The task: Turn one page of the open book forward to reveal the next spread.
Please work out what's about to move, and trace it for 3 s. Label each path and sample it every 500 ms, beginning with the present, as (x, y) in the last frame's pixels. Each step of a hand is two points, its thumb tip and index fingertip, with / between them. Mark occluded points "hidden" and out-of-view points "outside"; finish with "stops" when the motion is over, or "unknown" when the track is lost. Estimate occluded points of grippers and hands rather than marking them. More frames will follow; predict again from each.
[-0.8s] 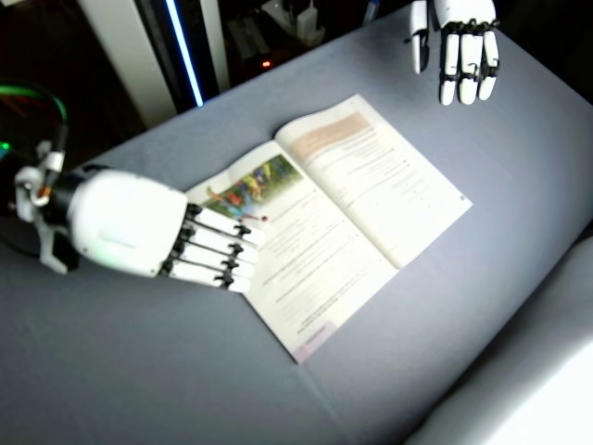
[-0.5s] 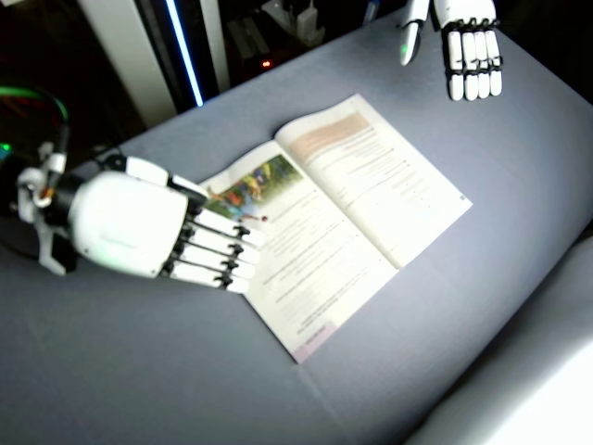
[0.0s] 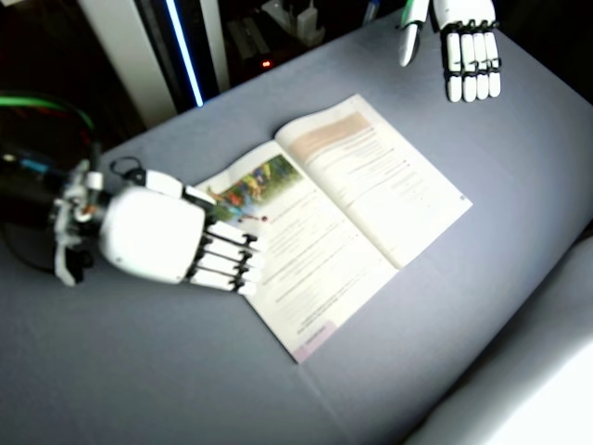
printed book page: (285, 243) (313, 222) (340, 202) (368, 182) (370, 181) stops
left white robot hand: (216, 202)/(266, 246) (252, 174)/(297, 208) (288, 146)/(328, 171) (323, 118)/(359, 133) (310, 98)/(361, 118) (296, 79)/(364, 103) (288, 67)/(365, 94)
right white robot hand: (404, 65)/(455, 101) (409, 62)/(465, 97) (413, 60)/(475, 93) (418, 57)/(485, 89) (421, 53)/(488, 84) (424, 48)/(492, 80) (425, 45)/(494, 77)

